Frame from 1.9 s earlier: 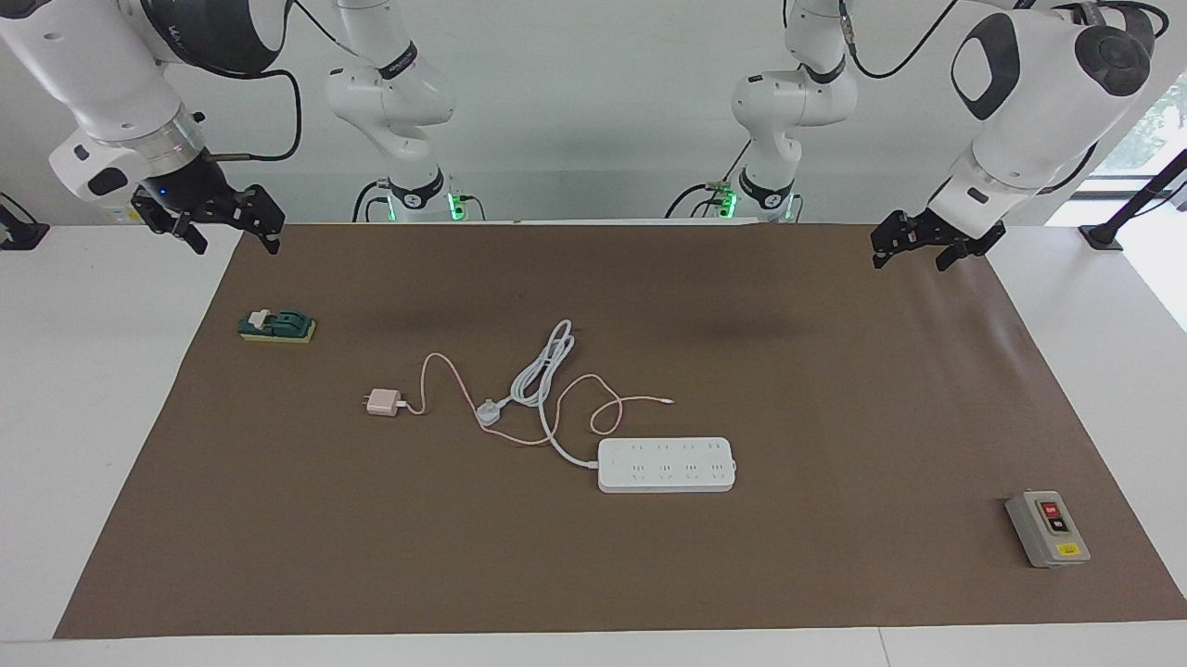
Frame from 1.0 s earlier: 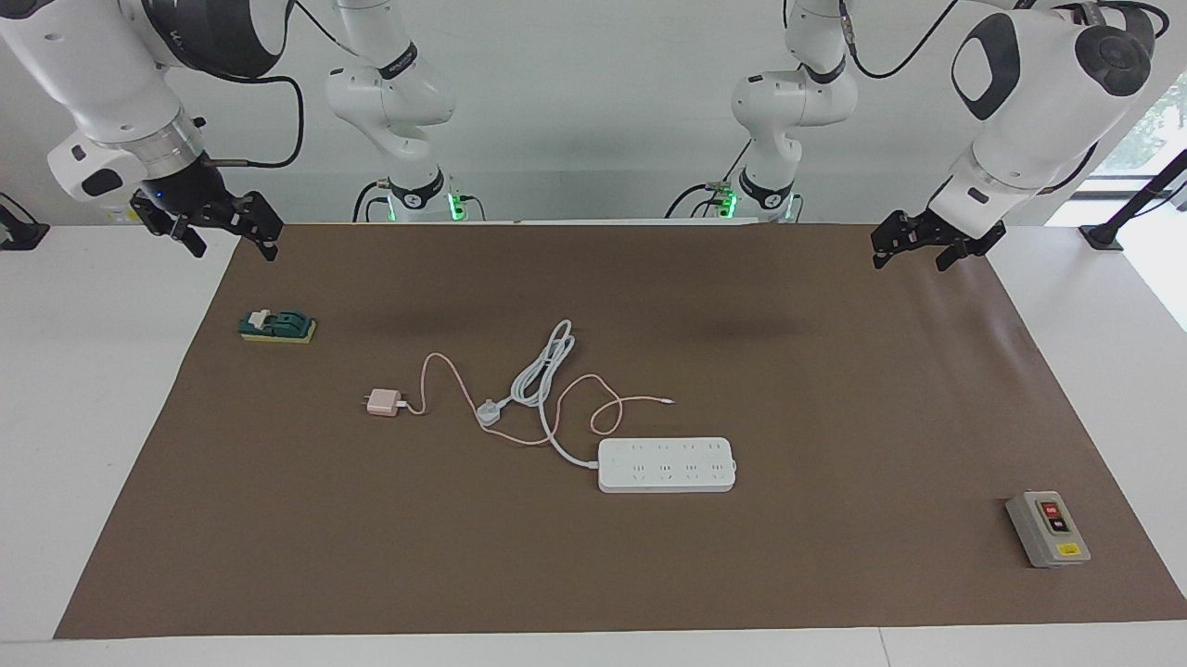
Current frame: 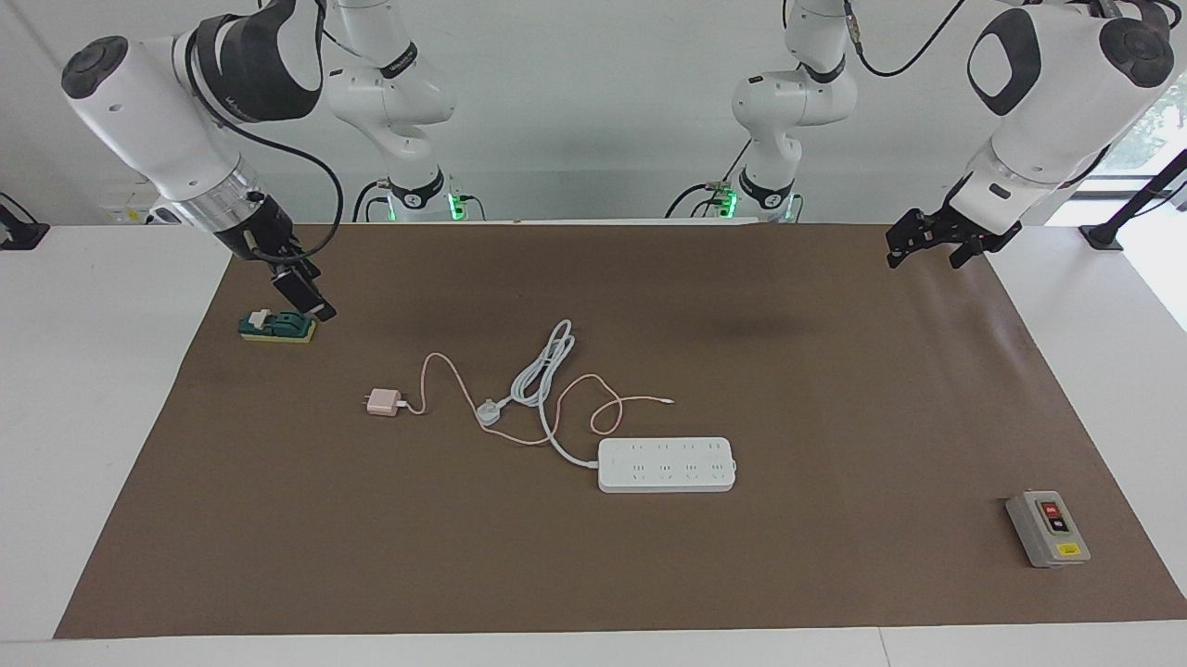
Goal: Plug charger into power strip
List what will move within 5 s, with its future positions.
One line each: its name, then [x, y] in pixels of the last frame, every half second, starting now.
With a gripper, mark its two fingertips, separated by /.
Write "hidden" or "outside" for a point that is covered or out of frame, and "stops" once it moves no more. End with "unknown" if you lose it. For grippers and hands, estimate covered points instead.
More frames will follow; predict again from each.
robot's left gripper: [895, 262]/[953, 262] [893, 262]/[951, 262] [894, 262]/[952, 262] [862, 275]/[907, 280] [825, 314]/[851, 326] [786, 332]/[799, 345] [767, 346]/[769, 361] [748, 349]/[747, 370] [741, 351]/[739, 375] stops
robot's right gripper: [315, 279]/[329, 316] [333, 303]/[324, 352] [341, 315]/[334, 362] [354, 358]/[349, 406] [362, 381]/[352, 430] [380, 378]/[369, 427] stops

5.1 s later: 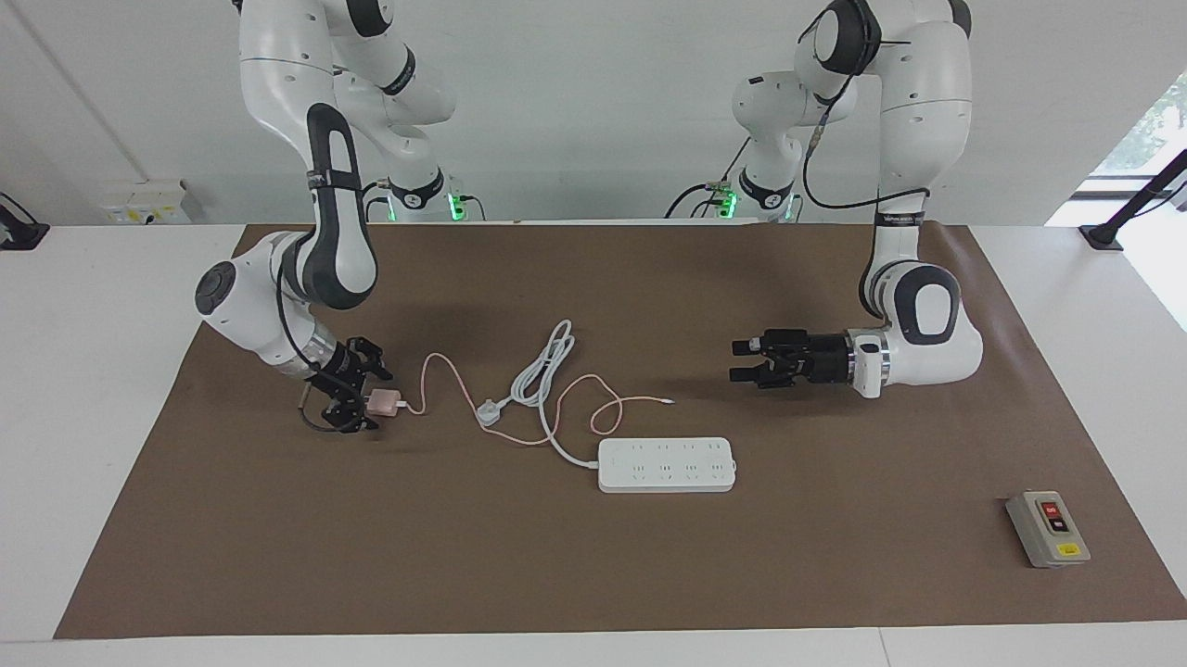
pink charger with cable: [384, 402] [384, 402] [384, 402] [384, 403] [386, 407] [386, 416] [458, 386] [555, 358] [609, 350] [634, 358] [644, 354]
robot's left gripper: [735, 350]/[732, 375] [734, 348]/[731, 375] [733, 350]/[726, 376] [732, 349]/[723, 375] [733, 349]/[725, 376] [734, 352]/[726, 378] [734, 355]/[727, 379] [702, 361]/[696, 386] [665, 348]/[660, 374] [662, 340]/[657, 364] [649, 344]/[645, 369]
robot's right gripper: [387, 381]/[374, 426] [387, 382]/[375, 426] [385, 387]/[374, 425] [386, 389]/[375, 424] [389, 400]/[382, 422] [391, 411]/[382, 434] [459, 381]/[458, 404] [550, 347]/[552, 371] [608, 343]/[612, 366] [624, 356]/[627, 379] [636, 348]/[640, 371]

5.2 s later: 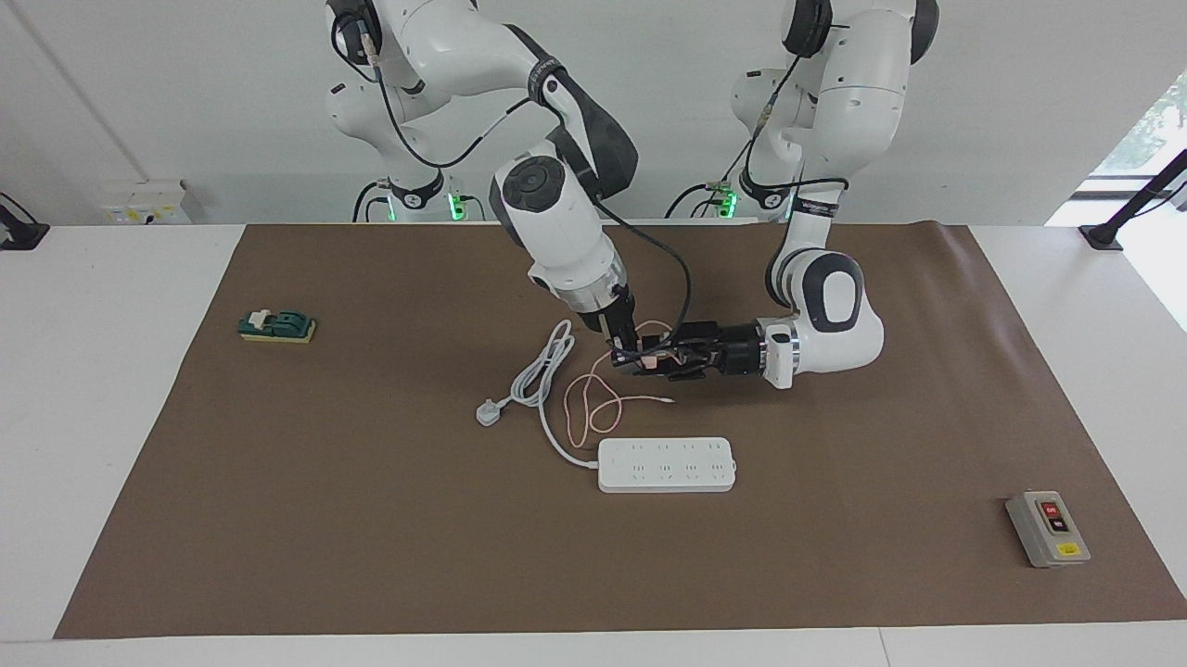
pink charger with cable: [647, 352] [647, 354] [647, 354] [647, 354] [649, 354] [653, 349] [665, 341] [689, 347] [720, 376] [738, 410] [733, 427]
robot's left gripper: [647, 345]/[643, 369] [645, 349]/[642, 367] [644, 353]/[643, 363] [646, 351]/[645, 361] [650, 351]/[649, 361] [656, 349]/[655, 360] [665, 340]/[667, 350] [689, 341]/[698, 353] [712, 369]/[724, 383] [730, 408]/[740, 424] [734, 424]/[742, 441]
robot's right gripper: [635, 348]/[639, 371] [634, 349]/[638, 372] [635, 347]/[639, 371] [637, 346]/[642, 369] [632, 344]/[638, 375] [621, 336]/[628, 384] [569, 337]/[576, 386] [491, 328]/[509, 374] [392, 303]/[432, 333] [307, 262]/[364, 275] [270, 268]/[337, 268]

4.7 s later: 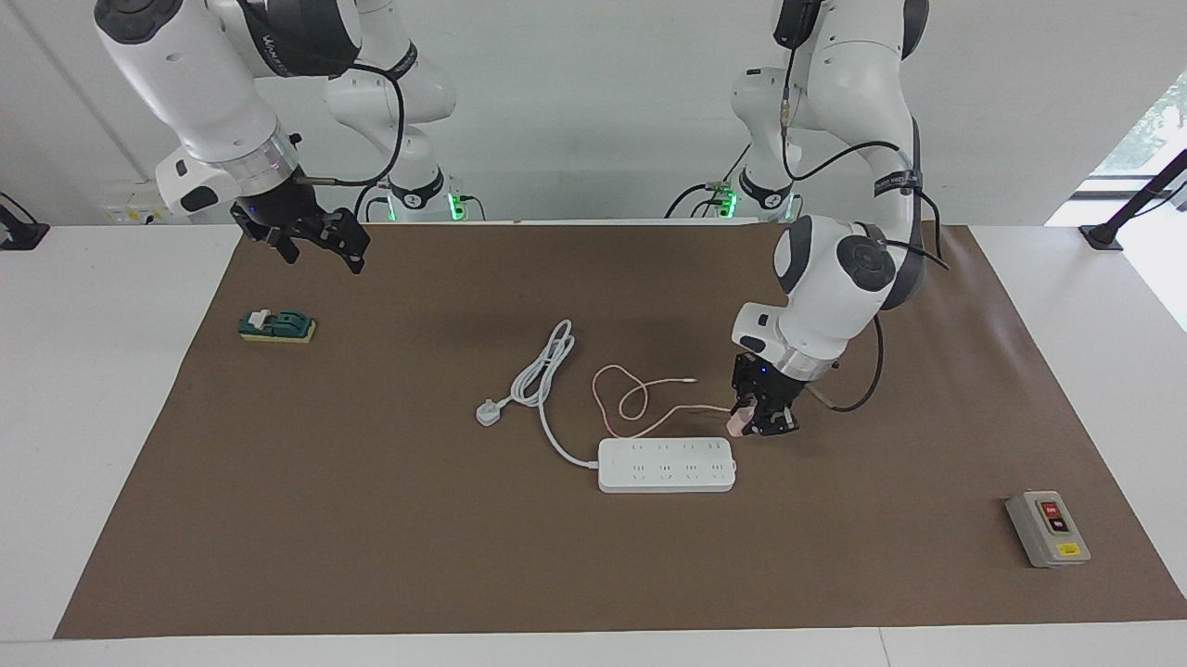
pink charger with cable: [742, 421] [729, 430] [725, 437] stops
robot's left gripper: [738, 415]/[748, 432] [724, 426]/[731, 443] [723, 430]/[729, 447] [722, 431]/[727, 447] [716, 429]/[722, 446] [713, 427]/[719, 444] [714, 428]/[719, 445] [709, 434]/[714, 450] stops
robot's right gripper: [294, 259]/[356, 268] [263, 269]/[331, 269] [259, 271]/[328, 273] [263, 270]/[331, 274] stops

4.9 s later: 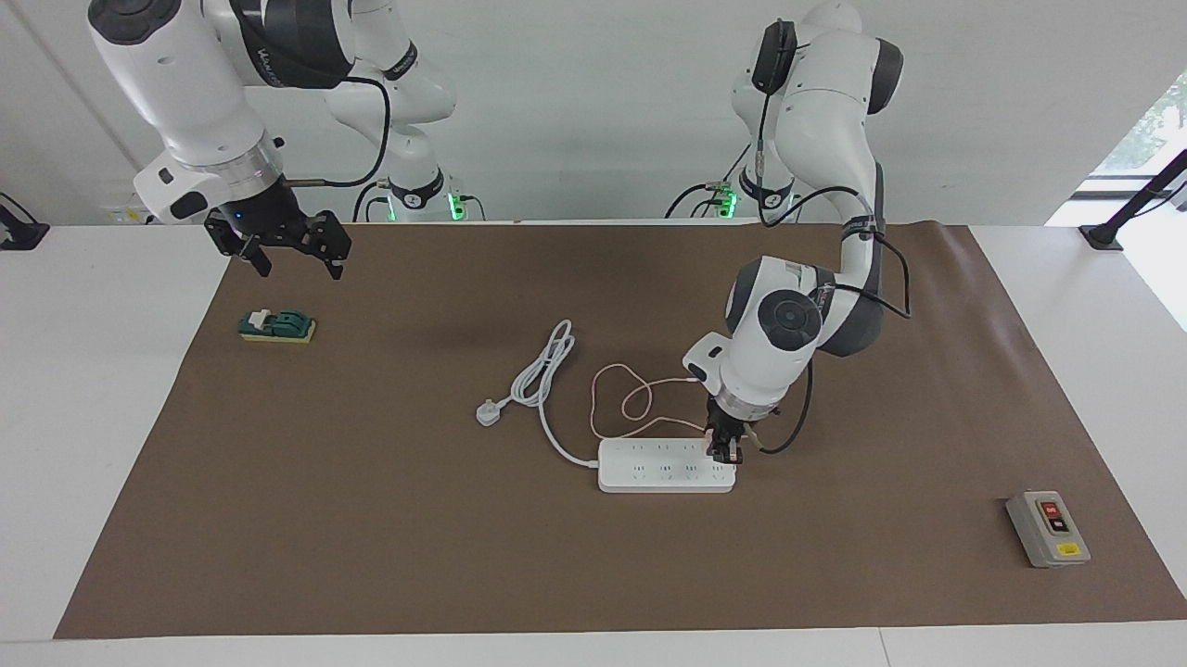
robot's left gripper: [711, 435]/[714, 453] [712, 437]/[715, 454] [713, 436]/[717, 456] [725, 417]/[745, 468] [723, 409]/[754, 459] [745, 398]/[784, 446] [762, 377]/[813, 415] [812, 364]/[870, 370] [874, 350]/[930, 331] [890, 327]/[944, 305] [908, 298]/[961, 279]

